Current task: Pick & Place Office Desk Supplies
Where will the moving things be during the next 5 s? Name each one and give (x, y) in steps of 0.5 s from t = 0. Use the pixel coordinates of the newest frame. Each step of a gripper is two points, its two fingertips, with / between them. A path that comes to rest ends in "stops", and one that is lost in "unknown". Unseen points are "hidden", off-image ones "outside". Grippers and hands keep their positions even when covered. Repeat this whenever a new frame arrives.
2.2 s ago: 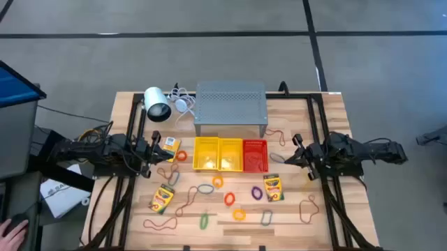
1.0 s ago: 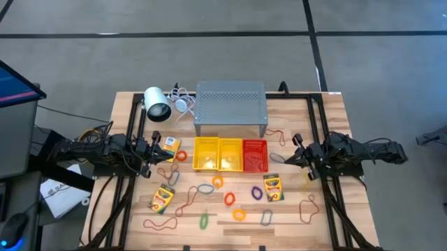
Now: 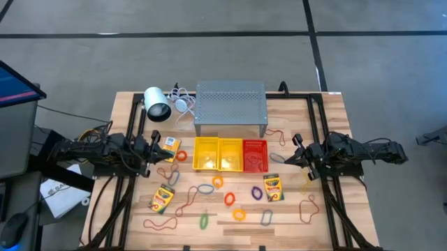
robot's left gripper: (173, 156)/(173, 156) (170, 152)/(170, 153) (168, 150)/(168, 151) (175, 150)/(175, 150) (180, 149)/(180, 149) (187, 144)/(187, 144) (197, 143)/(197, 143) (197, 144)/(197, 144) (197, 144)/(197, 144) stops
robot's right gripper: (284, 162)/(284, 162) (284, 162)/(284, 162) (296, 154)/(296, 154) (297, 140)/(297, 140) (296, 141)/(296, 141) (279, 130)/(279, 130) (274, 134)/(274, 134) (281, 139)/(283, 133) (282, 138)/(289, 131) stops

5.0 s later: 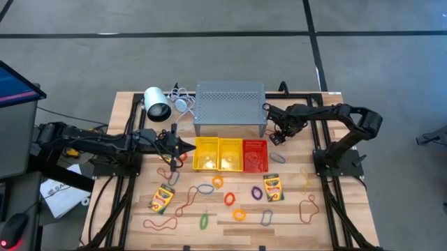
red rubber band: (277, 136) (277, 136) (277, 136) (277, 136) (277, 136) (281, 136) (279, 137) (271, 144) (258, 155) (241, 163) (223, 172)
robot's left gripper: (196, 147)/(196, 148) (196, 147)/(196, 148) (196, 147)/(196, 147) (197, 147)/(197, 147) (197, 147)/(197, 147) (197, 146)/(197, 146) (197, 145)/(197, 145) (197, 144)/(197, 144) (197, 148)/(197, 148) (209, 149)/(209, 156) (220, 150)/(219, 159)
robot's right gripper: (281, 139)/(289, 133) (281, 139)/(289, 134) (284, 142)/(289, 139) (285, 142)/(285, 142) (288, 140)/(288, 140) (293, 136)/(293, 136) (284, 133)/(284, 133) (273, 139)/(273, 139) (254, 149)/(254, 149) (236, 155)/(236, 155) (225, 163)/(225, 163)

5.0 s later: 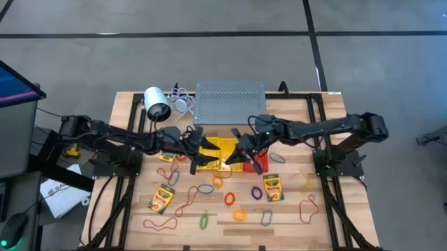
red rubber band: (223, 172) (220, 174) (219, 172) (220, 172) (219, 171) (219, 170) (218, 168) (218, 167) (216, 167) (206, 164) (205, 162)
robot's left gripper: (220, 150)/(219, 159) (221, 156)/(219, 165) (220, 156)/(218, 165) (221, 152)/(219, 162) (221, 152)/(219, 161) (221, 150)/(220, 154) (221, 151)/(221, 152) (221, 152)/(221, 152) (219, 152)/(219, 152) (207, 150)/(207, 150) (208, 149)/(208, 149)
robot's right gripper: (225, 163)/(225, 163) (223, 160)/(223, 160) (223, 158)/(223, 158) (223, 160)/(223, 160) (221, 157)/(221, 157) (221, 157)/(221, 157) (221, 157)/(221, 157) (221, 158)/(219, 153) (225, 153)/(219, 139) (235, 143)/(231, 130) (244, 150)/(242, 137)

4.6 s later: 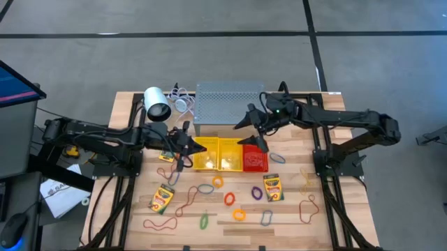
red rubber band: (203, 163) (205, 162) (208, 160) (208, 158) stops
robot's left gripper: (207, 149)/(207, 149) (209, 149)/(209, 149) (211, 152)/(211, 152) (211, 155)/(211, 156) (212, 153)/(212, 154) (210, 158)/(210, 158) (209, 157)/(209, 159) (211, 150)/(212, 158) (207, 143)/(207, 151) (199, 152)/(198, 160) (195, 149)/(194, 158)
robot's right gripper: (238, 143)/(235, 129) (245, 152)/(244, 139) (247, 154)/(247, 142) (247, 154)/(247, 142) (247, 155)/(247, 143) (247, 157)/(247, 145) (247, 157)/(247, 145) (247, 157)/(246, 145) (246, 157)/(245, 144) (242, 165)/(238, 150) (257, 159)/(252, 143)

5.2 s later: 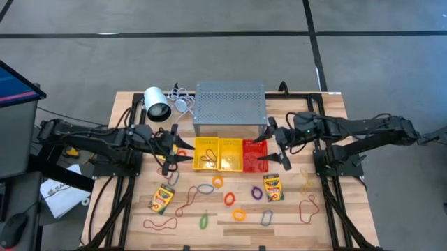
robot's right gripper: (257, 159)/(253, 143) (262, 154)/(259, 138) (277, 154)/(274, 139) (278, 157)/(277, 144) (276, 157)/(280, 147) (276, 159)/(282, 149) (277, 158)/(284, 149) (278, 158)/(285, 149) (277, 158)/(284, 149) (277, 159)/(284, 149) (278, 158)/(282, 153)

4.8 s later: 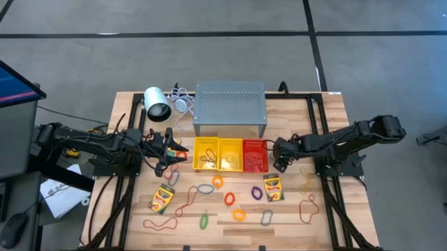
blue-gray hair tie: (277, 158) (277, 158) (277, 158) (277, 157) hidden hidden (251, 141) (237, 142) (231, 141) (227, 139) (223, 140)
robot's left gripper: (189, 151)/(188, 159) (189, 151)/(188, 159) (189, 151)/(188, 159) (189, 151)/(188, 159) (189, 151)/(188, 159) (189, 148)/(188, 156) (198, 145)/(197, 153) (209, 143)/(209, 150) (213, 142)/(213, 149) (212, 137)/(213, 144) (213, 136)/(213, 143)
robot's right gripper: (278, 159)/(283, 151) (280, 156)/(280, 156) (280, 156)/(280, 156) (282, 154)/(282, 154) (283, 149)/(283, 149) (278, 139)/(278, 139) (254, 137)/(254, 137) (237, 139)/(237, 139) (233, 134)/(233, 134) (229, 136)/(229, 136) (224, 134)/(224, 134)

